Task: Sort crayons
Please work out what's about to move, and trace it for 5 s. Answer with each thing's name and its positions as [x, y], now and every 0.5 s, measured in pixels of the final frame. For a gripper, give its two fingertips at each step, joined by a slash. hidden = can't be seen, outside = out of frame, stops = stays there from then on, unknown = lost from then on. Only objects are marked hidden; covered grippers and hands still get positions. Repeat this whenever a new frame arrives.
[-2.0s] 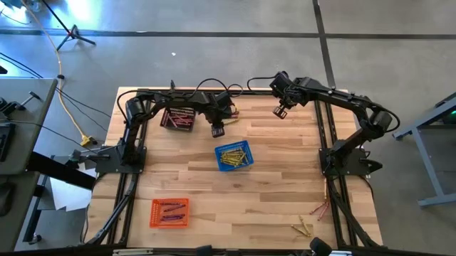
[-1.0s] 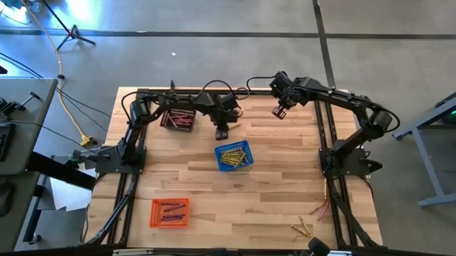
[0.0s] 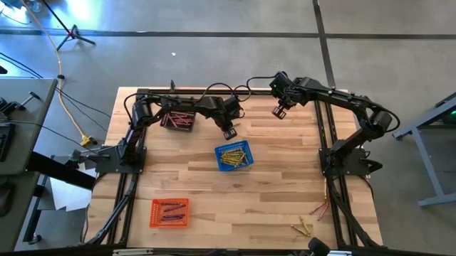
yellow crayon: [231, 127] [228, 126] [229, 132] [231, 144] [233, 152] stops
robot's left gripper: [229, 128]/[229, 129] [231, 127]/[231, 127] [229, 129]/[229, 129] [227, 146]/[227, 146] [234, 152]/[234, 152] [236, 148]/[237, 151] [238, 133]/[241, 137] [237, 117]/[238, 121] [223, 114]/[222, 118] [225, 108]/[223, 112] [228, 111]/[227, 115]

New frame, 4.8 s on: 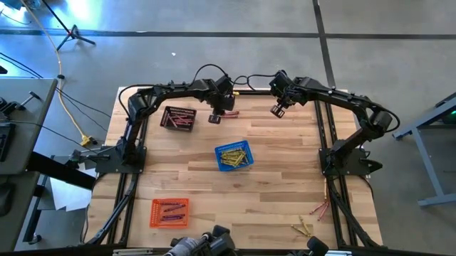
robot's left gripper: [227, 109]/[226, 113] [228, 112]/[228, 115] [227, 116]/[227, 120] [228, 115]/[228, 118] [226, 114]/[225, 117] [225, 113]/[224, 117] [221, 115]/[220, 118] [217, 117]/[216, 121] [217, 119]/[216, 122] [220, 117]/[219, 120] [224, 115]/[223, 119]

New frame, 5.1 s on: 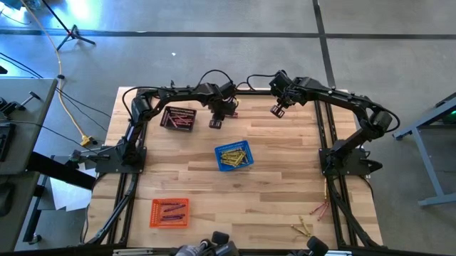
pink crayon: [228, 117] [228, 117] [228, 117] [227, 117] [218, 116] [191, 119] [182, 120] stops
robot's left gripper: [225, 115]/[224, 119] [225, 115]/[224, 118] [224, 116]/[223, 120] [222, 116]/[222, 116] [215, 117]/[215, 117] [185, 121]/[185, 121] [180, 119]/[181, 119] [191, 105]/[194, 108] [221, 104]/[223, 108] [223, 108]/[224, 111] [222, 108]/[223, 112]

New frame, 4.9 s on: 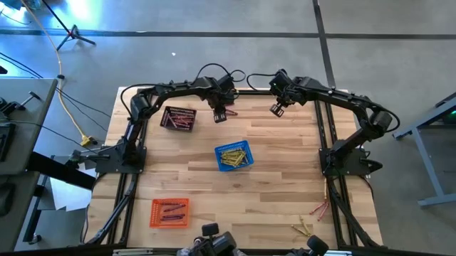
pink crayon: [228, 114] [228, 114] [228, 114] [216, 115] [204, 116] [192, 117] [183, 119] stops
robot's left gripper: [222, 108]/[223, 112] [222, 110]/[222, 114] [222, 112]/[223, 116] [218, 118]/[218, 118] [213, 117]/[213, 117] [181, 118]/[181, 118] [177, 120]/[178, 120] [175, 116]/[176, 119] [206, 99]/[207, 103] [222, 105]/[224, 108] [227, 105]/[229, 109]

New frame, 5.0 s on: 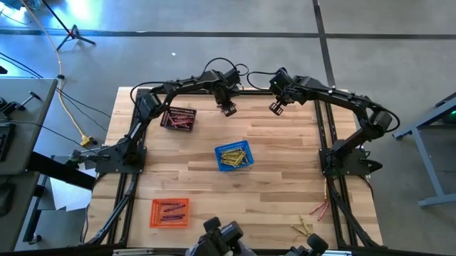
pink crayon: [229, 108] [229, 108] [229, 108] [229, 108] [229, 110] [222, 109] [201, 110] [183, 117] stops
robot's left gripper: [227, 105]/[229, 109] [225, 105]/[227, 108] [223, 108]/[225, 111] [223, 110]/[224, 112] [221, 115]/[221, 115] [217, 113]/[217, 113] [186, 114]/[186, 114] [182, 120]/[182, 120] [182, 120]/[182, 120] [180, 118]/[182, 120] [200, 97]/[204, 100]

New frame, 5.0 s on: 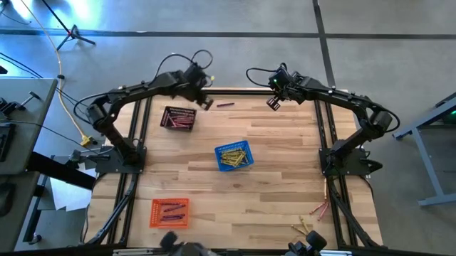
purple crayon: [225, 105] hidden hidden [225, 105] [225, 105] [222, 105] [213, 113] [195, 130] hidden hidden hidden
robot's left gripper: [200, 97]/[204, 100] [220, 96]/[223, 99] [222, 100]/[224, 103] [220, 103]/[222, 106] [220, 105]/[221, 105] [219, 105]/[219, 105] [203, 108]/[203, 108] [182, 140]/[182, 140] [179, 191]/[180, 191] [163, 219]/[163, 219] [161, 215]/[163, 216]

